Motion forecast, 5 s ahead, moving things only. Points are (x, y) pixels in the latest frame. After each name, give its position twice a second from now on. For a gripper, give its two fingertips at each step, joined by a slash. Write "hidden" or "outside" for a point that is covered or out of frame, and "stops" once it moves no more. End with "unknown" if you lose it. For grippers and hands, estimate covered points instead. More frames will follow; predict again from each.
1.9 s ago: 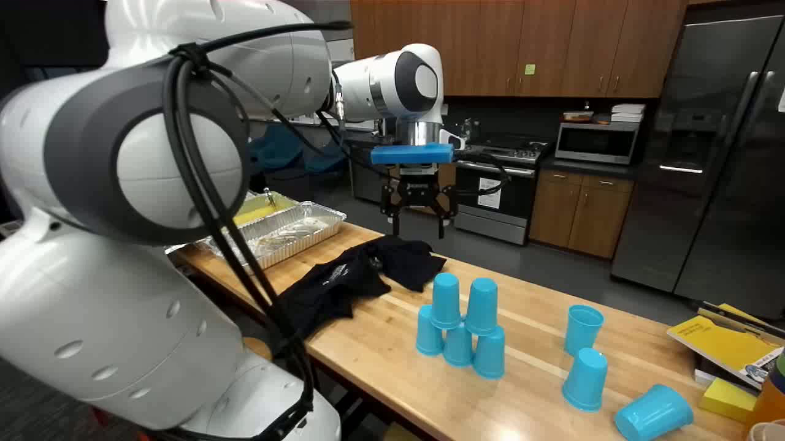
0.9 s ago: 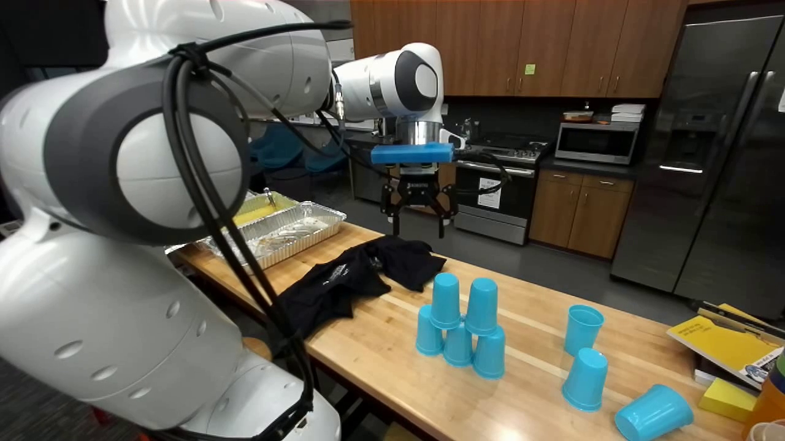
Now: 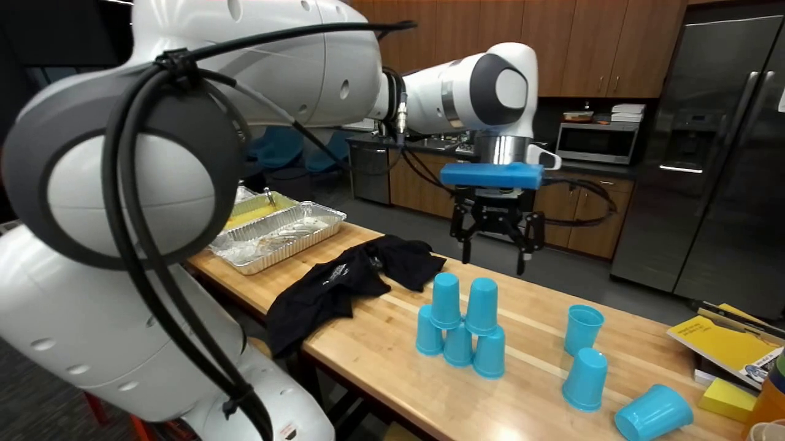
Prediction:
gripper: (517, 275)/(467, 265) (649, 309)/(577, 290) (685, 330)/(608, 309) (666, 330)/(598, 317) (644, 314)/(584, 310) (632, 309)/(572, 301) (611, 308)/(552, 299) (557, 296)/(506, 291) (555, 282)/(505, 280) (558, 274)/(506, 274) (556, 287)/(513, 291)

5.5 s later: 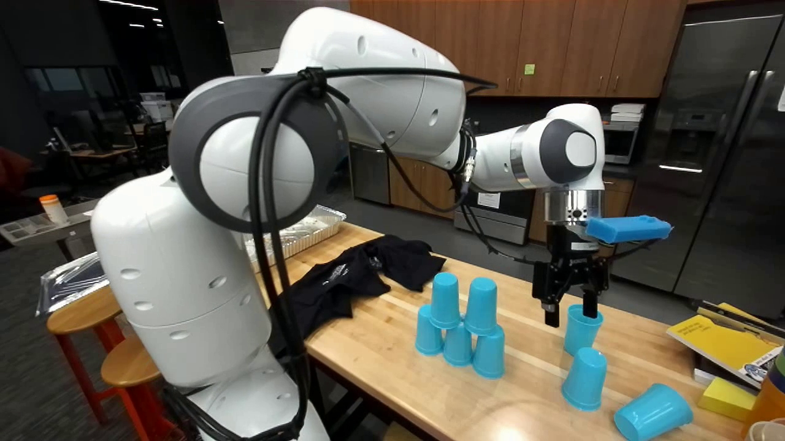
gripper: (589, 318)/(554, 327) (592, 317)/(555, 324) (606, 323)/(573, 335) (624, 331)/(598, 349) (654, 338)/(634, 360) (646, 343)/(628, 365) (646, 349)/(627, 370) (642, 348)/(623, 369) (625, 346)/(608, 366) (614, 353)/(598, 373) (614, 354)/(598, 375)

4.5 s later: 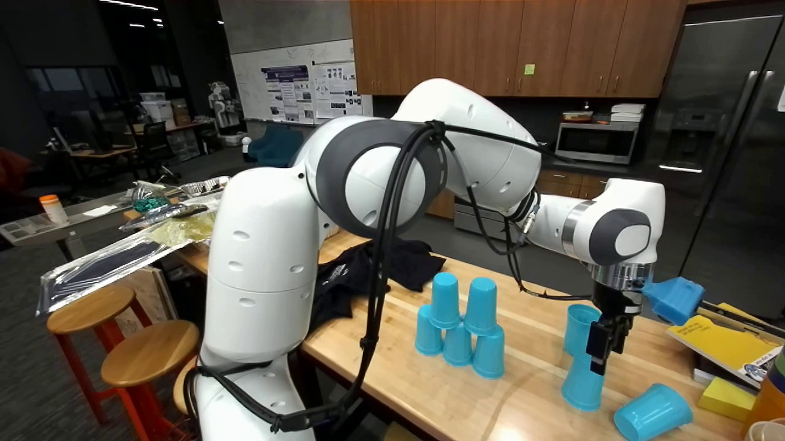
gripper: (615, 352)/(598, 372) (614, 355)/(597, 375) (612, 355)/(595, 376) (607, 354)/(589, 375) (602, 354)/(584, 375) (599, 354)/(582, 374) (599, 355)/(581, 375) (598, 357)/(580, 377) (597, 358)/(578, 378) (594, 365)/(581, 378) (595, 365)/(582, 378)

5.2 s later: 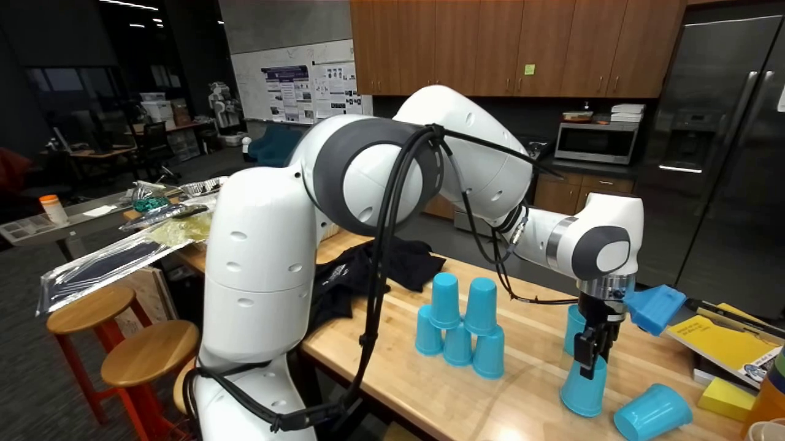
blue plastic cup: (585, 386) (604, 378) (605, 355) (595, 334) (586, 320) (580, 317) (571, 311) (550, 299) (535, 290) (541, 284) (551, 263)
gripper: (601, 363)/(588, 376) (621, 355)/(604, 367) (624, 331)/(602, 341) (611, 308)/(590, 318) (600, 298)/(577, 307) (597, 295)/(570, 301) (597, 297)/(570, 303) (571, 284)/(540, 286) (551, 275)/(520, 274) (558, 269)/(527, 269) (571, 237)/(539, 239)

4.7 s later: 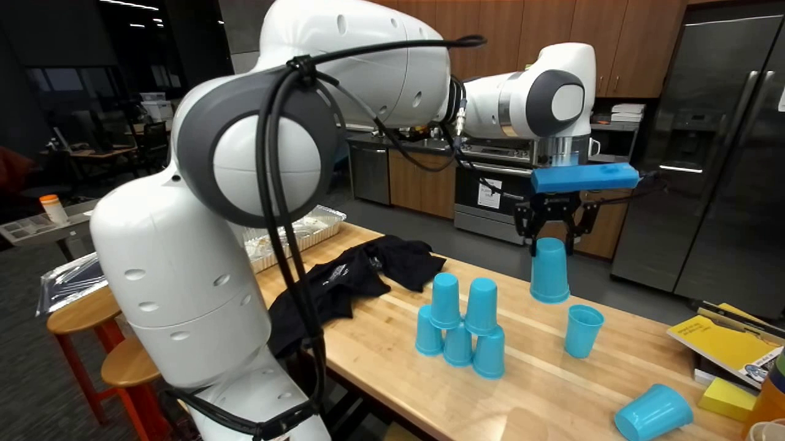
blue plastic cup: (549, 271) (552, 256) (552, 252) (543, 248) (543, 242) (546, 241) (534, 249) (526, 254) (523, 255) (515, 250) (506, 243)
gripper: (566, 254)/(534, 255) (571, 233)/(538, 236) (571, 235)/(539, 237) (555, 236)/(524, 234) (557, 232)/(528, 224) (557, 232)/(529, 224) (544, 242)/(515, 234) (541, 244)/(512, 237) (539, 246)/(510, 239) (533, 231)/(503, 225) (525, 220)/(495, 215)

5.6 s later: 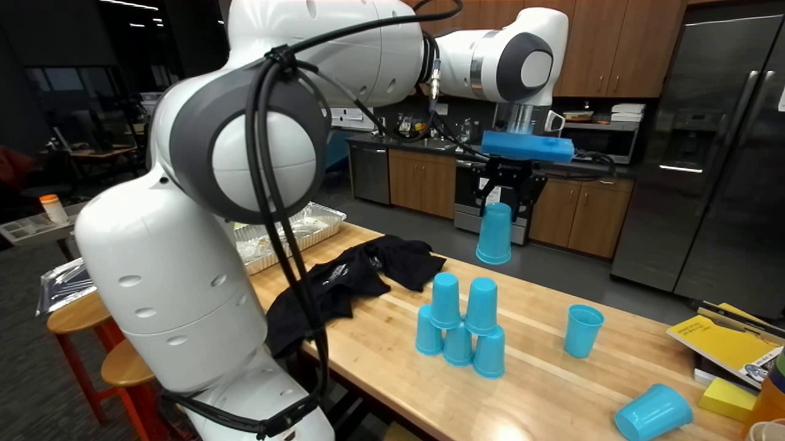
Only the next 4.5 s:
blue plastic cup: (494, 234) (498, 241) (486, 239) (478, 246) (478, 261) (476, 257) (476, 254) (477, 250) (477, 246) (466, 244)
gripper: (511, 222)/(482, 217) (513, 227)/(484, 224) (502, 226)/(472, 223) (494, 233)/(464, 230) (494, 248)/(465, 245) (491, 244)/(463, 241) (491, 237)/(463, 235) (490, 234)/(462, 231) (491, 234)/(463, 231) (481, 230)/(452, 227)

